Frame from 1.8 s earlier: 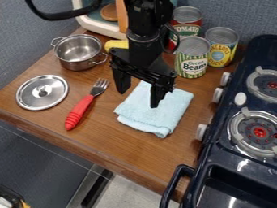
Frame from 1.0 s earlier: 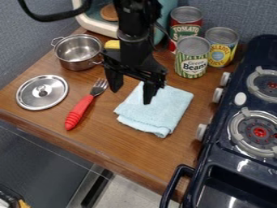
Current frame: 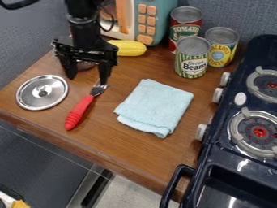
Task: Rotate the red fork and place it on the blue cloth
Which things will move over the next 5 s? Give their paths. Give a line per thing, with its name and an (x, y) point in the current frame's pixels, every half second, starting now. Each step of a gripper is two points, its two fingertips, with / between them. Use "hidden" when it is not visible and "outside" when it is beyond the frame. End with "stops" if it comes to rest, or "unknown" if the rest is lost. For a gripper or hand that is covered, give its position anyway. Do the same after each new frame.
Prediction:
red-handled fork: (86, 105) (86, 105) (86, 105) (86, 105) (86, 105) (86, 105) (86, 105) (88, 105) (90, 106) (94, 108) (104, 111)
black robot gripper: (72, 79)/(103, 84) (57, 72)/(91, 77) (67, 73)/(98, 80) (77, 75)/(106, 84) (87, 77)/(114, 87) (79, 82)/(108, 92) (78, 96)/(105, 106) (80, 102)/(105, 113) (80, 105)/(106, 116) (87, 106)/(107, 116) (99, 108)/(109, 114)

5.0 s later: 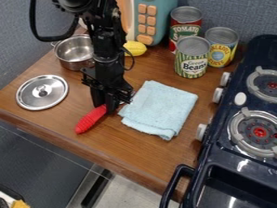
red-handled fork: (104, 111) (116, 97) (127, 83) (130, 84) (124, 91) (116, 102) (114, 118) (112, 116) stops
black robot gripper: (99, 108)/(109, 114) (110, 95)/(122, 98) (120, 83)/(134, 83) (124, 86)/(136, 82) (121, 96)/(130, 89) (114, 107)/(122, 100) (109, 119)/(118, 111) (108, 117)/(118, 108) (111, 110)/(124, 96) (114, 103)/(131, 84) (115, 89)/(140, 76)

